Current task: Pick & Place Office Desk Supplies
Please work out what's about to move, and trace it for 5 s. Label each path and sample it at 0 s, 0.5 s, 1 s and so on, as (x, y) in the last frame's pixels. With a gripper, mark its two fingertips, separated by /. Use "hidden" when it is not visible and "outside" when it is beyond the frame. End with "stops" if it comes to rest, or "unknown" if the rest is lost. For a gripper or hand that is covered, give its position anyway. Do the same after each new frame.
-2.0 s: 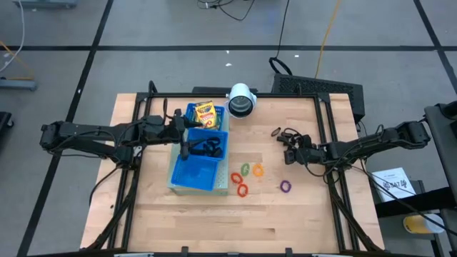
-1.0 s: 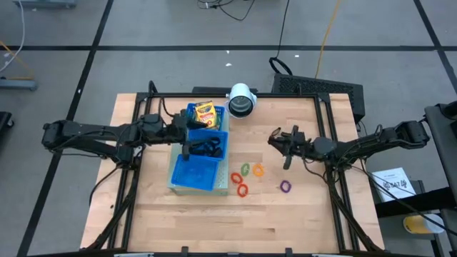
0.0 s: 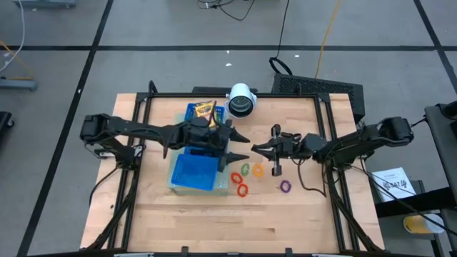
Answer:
black hair tie: (254, 148) (249, 150) (248, 151) (248, 151) (239, 153) (216, 142) (204, 141) (203, 143) stops
robot's left gripper: (250, 142)/(248, 157) (252, 143)/(250, 158) (251, 148)/(251, 154) (251, 151)/(251, 151) (243, 149)/(243, 150) (215, 136)/(215, 137) (206, 135)/(206, 136) (204, 127)/(207, 137) (204, 123)/(207, 136) stops
robot's right gripper: (253, 149)/(253, 148) (246, 152)/(246, 151) (246, 153)/(246, 152) (246, 153)/(246, 152) (249, 157)/(249, 148) (262, 153)/(262, 143) (262, 153)/(263, 143) (262, 153)/(262, 143) (270, 142)/(274, 134) (282, 149)/(286, 142) (288, 150)/(292, 145)

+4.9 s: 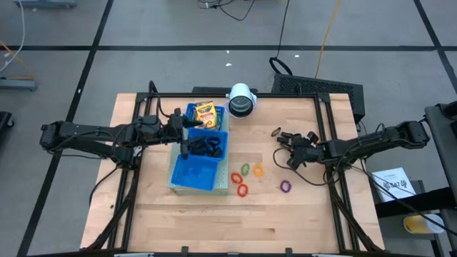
black hair tie: (285, 145) (283, 146) (273, 143) (272, 144) (263, 143) (252, 141) (236, 137) (232, 139) (231, 141) (231, 142) (219, 141)
robot's left gripper: (204, 123)/(207, 136) (204, 123)/(207, 136) (204, 123)/(207, 136) (205, 120)/(208, 134) (220, 126)/(221, 140) (222, 127)/(223, 141) (223, 130)/(223, 145) (231, 135)/(231, 150) (237, 136)/(237, 148) (236, 144)/(236, 145) (224, 139)/(224, 140)
robot's right gripper: (289, 149)/(293, 144) (288, 151)/(291, 147) (278, 146)/(278, 145) (274, 146)/(274, 146) (273, 145)/(273, 145) (256, 143)/(256, 143) (236, 141)/(236, 141) (234, 140)/(234, 140) (233, 141)/(234, 141) (233, 144)/(233, 142) (243, 143)/(246, 132)

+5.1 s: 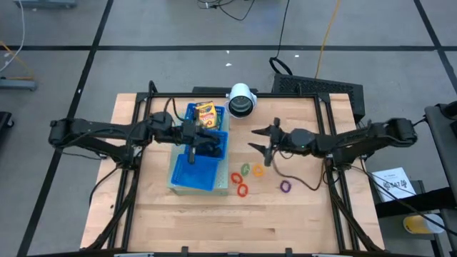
black hair tie: hidden (282, 140) hidden hidden hidden (282, 140) (283, 139) (283, 137) (277, 135) (271, 132) (260, 136)
robot's left gripper: (220, 138)/(220, 139) (208, 136)/(208, 137) (207, 131)/(208, 136) (205, 130)/(207, 140) (203, 127)/(205, 137) (208, 131)/(210, 141) stops
robot's right gripper: (248, 143)/(251, 132) (266, 139)/(268, 130) (269, 136)/(272, 128) (269, 137)/(271, 128) (274, 137)/(278, 130) (283, 142)/(288, 137) (285, 145)/(289, 141) (283, 144)/(287, 140) (285, 141)/(286, 140) (275, 133)/(275, 133) (259, 136)/(259, 136)

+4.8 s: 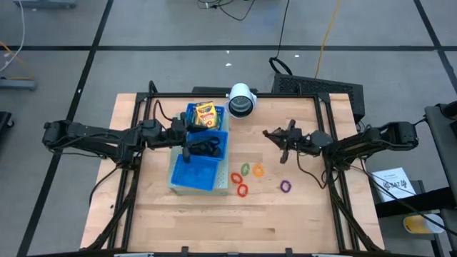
black hair tie: (266, 133) (253, 140) (252, 146) (249, 148) (247, 149) (244, 146) (224, 140) (208, 139) (206, 142) (205, 145) (205, 146)
robot's left gripper: (209, 129)/(211, 139) (223, 135)/(223, 146) (246, 144)/(246, 157) (252, 144)/(252, 156) (252, 148)/(252, 152) (249, 148)/(249, 149) (222, 139)/(222, 140) (205, 136)/(205, 138) (206, 138)/(207, 143) (205, 130)/(207, 143) (205, 129)/(207, 143)
robot's right gripper: (267, 135)/(267, 135) (255, 141)/(255, 141) (253, 147)/(253, 147) (249, 148)/(249, 148) (249, 148)/(249, 148) (249, 150)/(249, 147) (253, 150)/(254, 141) (254, 149)/(255, 141) (254, 150)/(255, 141) (254, 147)/(255, 138) (270, 131)/(275, 127)

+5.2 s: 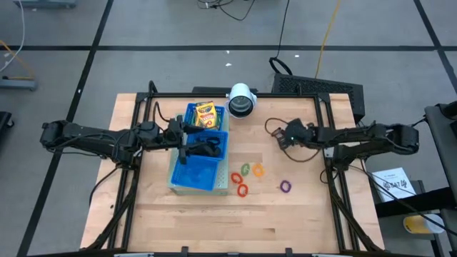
black hair tie: hidden hidden hidden hidden (290, 136) (288, 135) (285, 130) (281, 119) (269, 129) (254, 145) (254, 148)
robot's left gripper: (205, 129)/(207, 143) (205, 129)/(207, 143) (205, 128)/(207, 142) (205, 128)/(207, 141) (205, 128)/(207, 142) (205, 128)/(207, 142) (205, 128)/(207, 142) (205, 128)/(207, 142) (210, 127)/(212, 141) (244, 137)/(245, 153) (259, 140)/(259, 157)
robot's right gripper: (284, 133)/(289, 130) (285, 140)/(290, 138) (271, 144)/(275, 141) (281, 134)/(286, 131) (290, 143)/(295, 140) (288, 140)/(292, 138) (290, 138)/(292, 137) (283, 124)/(283, 124) (271, 129)/(271, 129) (257, 143)/(257, 143) (256, 146)/(256, 146)

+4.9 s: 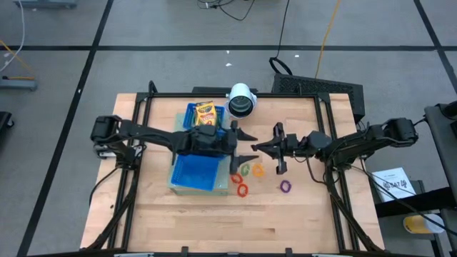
black hair tie: (254, 148) (253, 148) (253, 148) (249, 147) (228, 143) (209, 143) (206, 143) stops
robot's left gripper: (257, 140)/(258, 156) (260, 140)/(260, 156) (259, 146)/(260, 151) (258, 147)/(258, 148) (231, 143)/(231, 144) (205, 140)/(205, 141) (205, 140)/(205, 143) (205, 137)/(205, 141) (203, 129)/(205, 138) stops
robot's right gripper: (256, 146)/(256, 146) (256, 146)/(256, 146) (255, 147)/(255, 146) (254, 147)/(255, 142) (262, 144)/(264, 135) (265, 143)/(266, 135) (265, 143)/(266, 135) (265, 143)/(266, 135) (265, 143)/(266, 135) (271, 134)/(275, 128) (283, 137)/(288, 132)

